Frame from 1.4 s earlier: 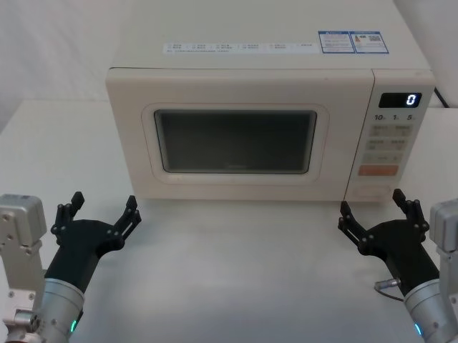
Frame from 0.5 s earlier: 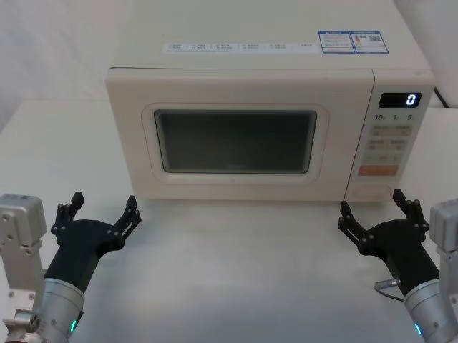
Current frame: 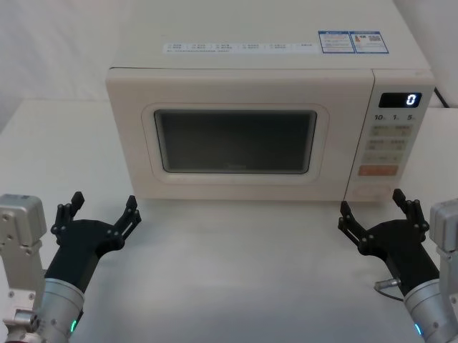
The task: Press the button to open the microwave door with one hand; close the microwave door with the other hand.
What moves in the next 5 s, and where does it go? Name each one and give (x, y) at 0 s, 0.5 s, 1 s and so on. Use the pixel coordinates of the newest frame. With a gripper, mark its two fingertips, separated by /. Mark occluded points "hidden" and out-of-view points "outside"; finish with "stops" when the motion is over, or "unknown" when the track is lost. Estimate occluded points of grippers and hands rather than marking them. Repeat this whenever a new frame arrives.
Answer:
right gripper: (344, 204)/(397, 191) (353, 202)/(389, 194) (362, 200)/(380, 196) (368, 199)/(377, 197) (369, 202)/(376, 201) (366, 204)/(373, 203) (364, 199)/(370, 199) (366, 197)/(371, 196) (368, 193)/(374, 192) (372, 192)/(378, 191) (373, 188)/(378, 188)

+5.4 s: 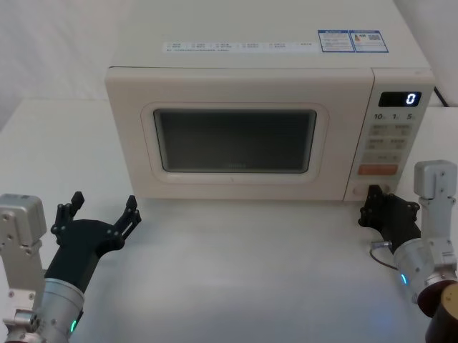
cream microwave door with window: (240, 134) (241, 141) (227, 167) (178, 204) (141, 210) stops
right gripper: (371, 186)/(377, 186) (371, 185)/(377, 184) (371, 184)/(378, 183) (376, 188)/(382, 188) (382, 198)/(388, 197) (400, 201)/(406, 200) (409, 204)/(420, 201) (406, 206)/(428, 199) (401, 207)/(435, 198) (395, 209)/(442, 196) (394, 210)/(443, 196)

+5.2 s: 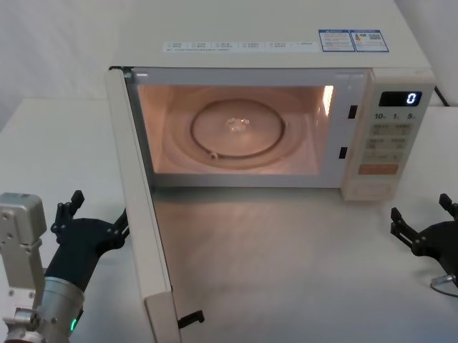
cream microwave door with window: (143, 210) (143, 210) (143, 210) (143, 210) (143, 210) (143, 210) (143, 210) (143, 210) (143, 210) (143, 210) (167, 211)
left gripper: (79, 193)/(132, 197) (79, 195)/(132, 199) (79, 195)/(132, 199) (83, 195)/(128, 199) (91, 196)/(118, 199) (101, 198)/(107, 199) (101, 198)/(107, 199) (104, 194)/(111, 195) (89, 180)/(96, 183) (83, 166)/(90, 169) (125, 166)/(132, 169)

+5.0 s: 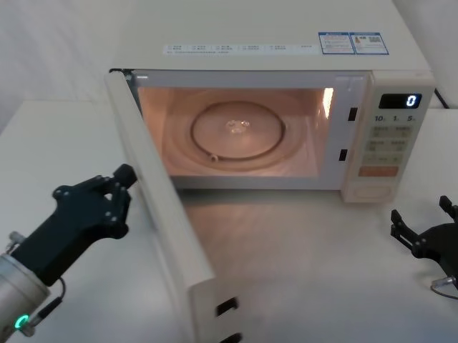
cream microwave door with window: (167, 211) (191, 197) (216, 182) (236, 168) (240, 155) (241, 144) (241, 138) (241, 138) (241, 137) stops
left gripper: (125, 166)/(132, 169) (155, 154)/(162, 157) (186, 142)/(192, 144) (211, 130)/(218, 132) (218, 116)/(225, 118) (225, 106)/(231, 108) (229, 99)/(235, 101) (228, 97)/(234, 99) (228, 97)/(235, 99) (227, 98)/(233, 100) (221, 99)/(227, 100)

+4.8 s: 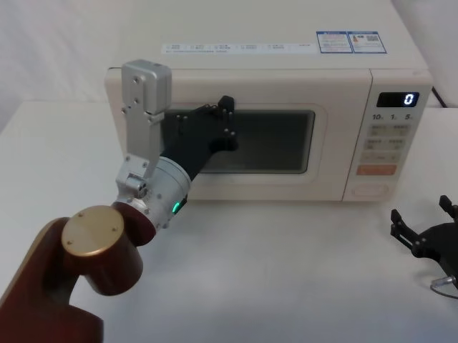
left gripper: (225, 97)/(232, 99) (213, 101)/(220, 102) (176, 124)/(194, 127) (138, 146)/(168, 152) (112, 180)/(157, 185) (108, 198)/(156, 202) (110, 206)/(157, 210) stops

